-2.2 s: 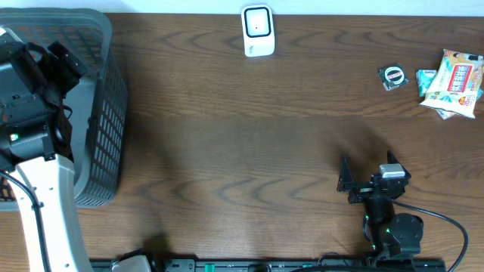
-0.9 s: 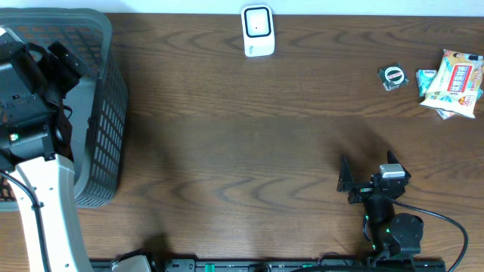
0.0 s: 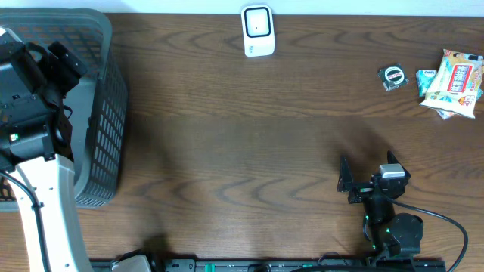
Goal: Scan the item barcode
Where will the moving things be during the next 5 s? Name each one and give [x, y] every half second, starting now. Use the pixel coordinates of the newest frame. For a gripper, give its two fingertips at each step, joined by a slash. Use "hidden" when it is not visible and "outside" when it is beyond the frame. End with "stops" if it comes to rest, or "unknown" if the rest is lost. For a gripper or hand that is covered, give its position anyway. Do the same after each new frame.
gray plastic basket: [51, 108] [51, 108] [52, 108] [64, 106] [85, 115] [107, 127] [112, 129] [108, 126] [95, 116] [88, 111] [82, 106]
robot's left gripper: [24, 83]/[59, 51] [24, 83]/[59, 51] [41, 106]/[75, 76] [67, 117]/[102, 91] [116, 134]/[151, 121] [120, 145]/[155, 135] [122, 141]/[159, 133] [103, 120]/[145, 113] [69, 112]/[120, 106] [69, 113]/[120, 108] [103, 129]/[148, 128]

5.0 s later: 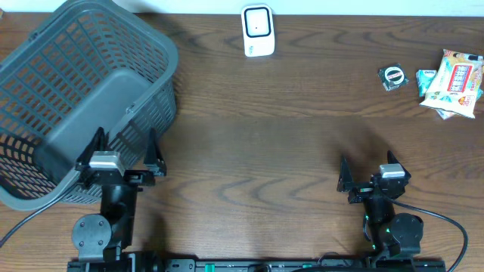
robot's left gripper: [103, 129]/[148, 128] [130, 136]/[173, 142] [116, 149]/[158, 144] [76, 157]/[117, 138] [98, 151]/[140, 141] [117, 155]/[157, 149] [125, 156]/[164, 153] stops

